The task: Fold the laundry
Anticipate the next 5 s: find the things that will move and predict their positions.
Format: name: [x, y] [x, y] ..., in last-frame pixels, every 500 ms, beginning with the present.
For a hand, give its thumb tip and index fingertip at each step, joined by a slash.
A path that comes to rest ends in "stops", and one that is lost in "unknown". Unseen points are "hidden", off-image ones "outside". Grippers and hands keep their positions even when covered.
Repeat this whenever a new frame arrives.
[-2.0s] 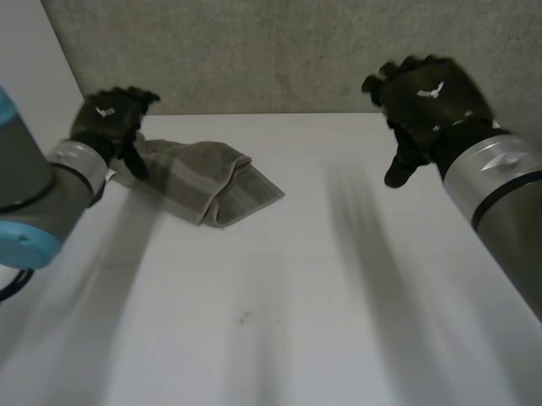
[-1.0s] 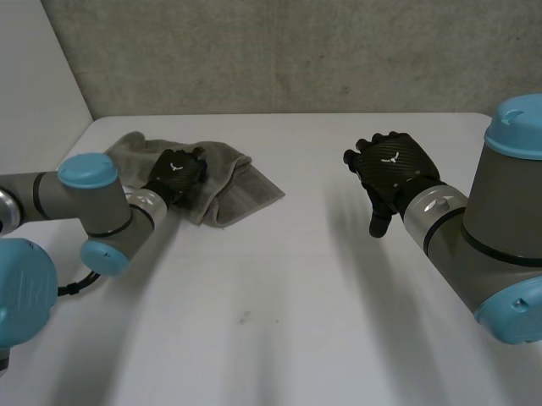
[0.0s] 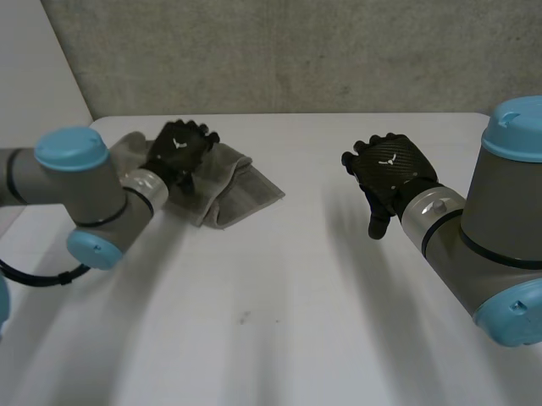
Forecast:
gray towel: [193, 179] [193, 179] [196, 177] [208, 173] [240, 244] [252, 273] [252, 273] [249, 272] [231, 269] [203, 264] [204, 268]
left robot hand: [190, 192]/[217, 139] [199, 209]/[218, 170] [201, 200]/[219, 168] [196, 146]/[212, 121] [226, 260]/[255, 216] [268, 315]/[299, 261] [288, 331]/[312, 276] [255, 289]/[275, 240] [173, 248]/[189, 211] [72, 233]/[83, 209] [89, 257]/[110, 207]
right robot hand: [375, 235]/[346, 161] [374, 238]/[344, 164] [376, 238]/[346, 165] [389, 223]/[362, 151] [395, 222]/[368, 150] [395, 226]/[368, 154] [393, 233]/[365, 162] [392, 237]/[365, 166] [350, 269]/[323, 196] [280, 322]/[253, 244] [302, 269]/[289, 232]

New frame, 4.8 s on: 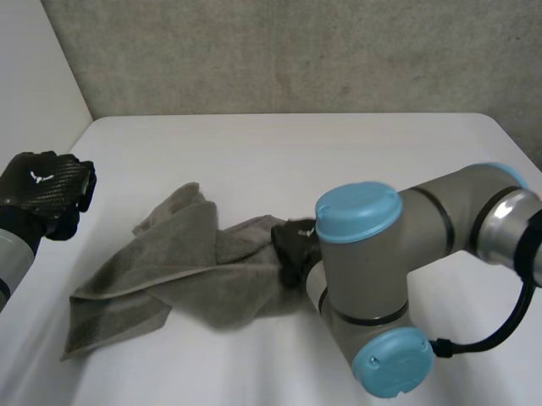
gray towel: [202, 270] [207, 265] [207, 265] [210, 269] [223, 262] [253, 238] [279, 239] [254, 48] [274, 193] [282, 216] [290, 239]
left robot hand: [69, 233]/[85, 207] [119, 293]/[147, 206] [110, 324]/[132, 248] [99, 303]/[116, 258] [95, 270]/[109, 243] [100, 218]/[118, 191] [131, 212]/[150, 188] outside [154, 244]/[171, 218] [141, 255]/[159, 231] [129, 266]/[146, 245]
right robot hand: [290, 283]/[277, 240] [319, 248]/[307, 220] [323, 246]/[311, 219] [324, 281]/[311, 233] [345, 278]/[329, 222] [395, 217]/[371, 174] [420, 191]/[395, 165] outside [414, 231]/[398, 200] [434, 249]/[418, 222] [455, 267]/[437, 244]

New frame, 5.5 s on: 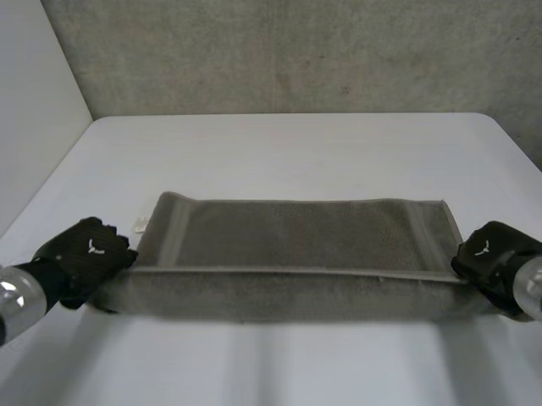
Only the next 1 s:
gray towel: [298, 261] [305, 85] [287, 157]
left robot hand: [116, 277]/[134, 258] outside [137, 202]/[153, 176]
right robot hand: [475, 285]/[456, 266] outside [429, 204]/[411, 169]

